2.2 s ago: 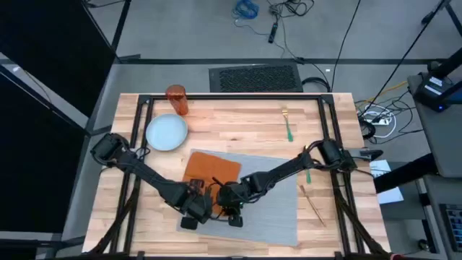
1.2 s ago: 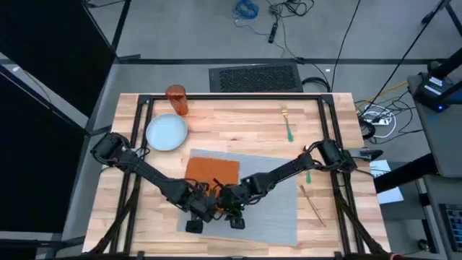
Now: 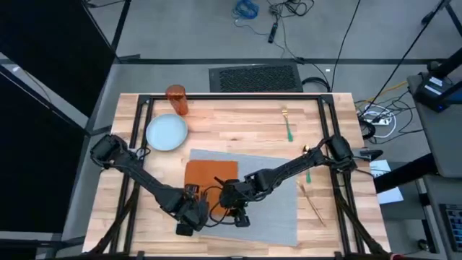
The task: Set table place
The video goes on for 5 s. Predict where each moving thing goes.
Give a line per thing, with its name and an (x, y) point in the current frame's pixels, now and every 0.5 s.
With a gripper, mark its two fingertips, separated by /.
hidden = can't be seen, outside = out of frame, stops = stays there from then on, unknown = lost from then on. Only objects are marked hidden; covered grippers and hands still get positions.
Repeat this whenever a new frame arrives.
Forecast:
orange cloth napkin: (211, 188) (211, 188) (211, 188) (211, 188) (212, 187) (213, 186) (214, 184) (215, 182) (215, 182) (215, 180) (216, 176)
left gripper: (203, 201)/(201, 209) (197, 203)/(196, 209) (196, 206)/(196, 212) (197, 208)/(197, 212) (197, 208)/(197, 211) (198, 207)/(198, 209) (199, 205)/(199, 208) (200, 203)/(200, 206) (200, 204)/(200, 207) (200, 200)/(200, 203) (201, 190)/(201, 193)
right gripper: (222, 198)/(224, 204) (222, 197)/(224, 204) (223, 201)/(224, 207) (223, 203)/(224, 210) (220, 205)/(220, 213) (220, 206)/(220, 212) (220, 207)/(220, 210) (221, 205)/(221, 208) (221, 204)/(221, 207) (222, 200)/(222, 203) (223, 191)/(223, 194)

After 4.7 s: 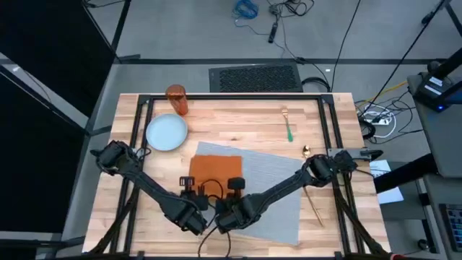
orange cloth napkin: (215, 179) (216, 173) (216, 170) (215, 167) stops
left gripper: (200, 197)/(200, 200) (202, 186)/(202, 188) (201, 174)/(201, 177) (199, 163)/(200, 165) (199, 158)/(201, 161) (199, 160)/(201, 165) (199, 170)/(201, 177) (200, 188)/(201, 196) (200, 188)/(201, 194) stops
right gripper: (222, 198)/(222, 201) (224, 186)/(224, 189) (223, 175)/(223, 178) (221, 164)/(221, 167) (221, 159)/(221, 163) (223, 160)/(221, 168) (234, 177)/(230, 186) (251, 198)/(247, 207) (267, 197)/(262, 205) (281, 193)/(276, 199) (288, 194)/(284, 199)

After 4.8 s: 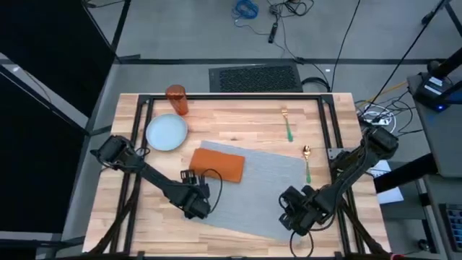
grey placemat: (248, 191) (249, 191) (247, 188) (244, 186) (243, 183) stops
left gripper: (202, 188)/(202, 192) (202, 189)/(202, 194) (201, 192)/(201, 196) (199, 194)/(199, 198) (199, 188)/(199, 195) (199, 178)/(200, 188) (202, 170)/(203, 179) (206, 168)/(208, 176) stops
right gripper: (289, 196)/(284, 201) (287, 191)/(283, 195) (283, 184)/(280, 186) (279, 176)/(276, 179) (278, 170)/(275, 174) (274, 169)/(272, 178) (269, 171)/(269, 186) (267, 171)/(267, 187) stops

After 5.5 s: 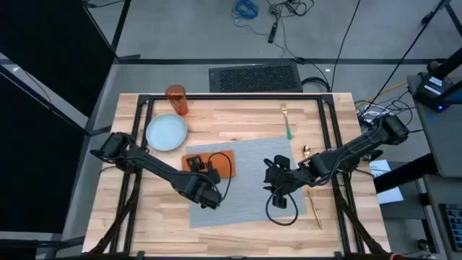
left gripper: (209, 169)/(210, 173) (214, 168)/(217, 173) (219, 168)/(222, 173) (223, 168)/(226, 173) (225, 166)/(228, 171) (219, 160)/(222, 166) (214, 154)/(217, 160) (207, 160)/(209, 168) (207, 167)/(209, 171) stops
right gripper: (266, 170)/(264, 187) (266, 172)/(264, 188) (265, 172)/(262, 188) (264, 172)/(260, 188) (263, 172)/(259, 188) (262, 171)/(259, 186) (261, 170)/(260, 183) (263, 167)/(263, 178) (258, 173)/(256, 181) (256, 175)/(254, 184) (253, 177)/(252, 187)

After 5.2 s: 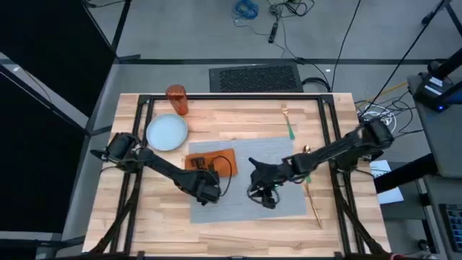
right gripper: (252, 178)/(251, 188) (244, 169)/(245, 178) (236, 160)/(239, 167) (235, 156)/(238, 163) (235, 153)/(239, 160) (235, 151)/(240, 157) (235, 152)/(240, 158) (234, 155)/(238, 159) (231, 157)/(234, 160) (232, 157)/(235, 160) (226, 155)/(229, 158)

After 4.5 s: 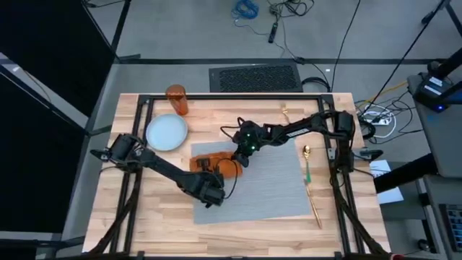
orange cloth napkin: (216, 165) (214, 165) (217, 164) (218, 165) (219, 165) (216, 159) (219, 160) (219, 159) (217, 156) stops
left gripper: (215, 170)/(217, 174) (214, 170)/(216, 174) (214, 171)/(216, 175) (216, 170)/(218, 174) (218, 170)/(219, 173) (217, 162)/(218, 166) (220, 162)/(222, 166) (221, 163)/(223, 166) (217, 163)/(219, 167) (214, 162)/(216, 166) (212, 159)/(215, 165)
right gripper: (232, 157)/(235, 160) (226, 155)/(229, 158) (224, 150)/(227, 152) (222, 151)/(225, 153) (220, 152)/(223, 154) (219, 145)/(222, 147) (221, 147)/(224, 149) (220, 146)/(224, 148) (219, 141)/(223, 143) (219, 136)/(224, 139) (221, 128)/(229, 133)

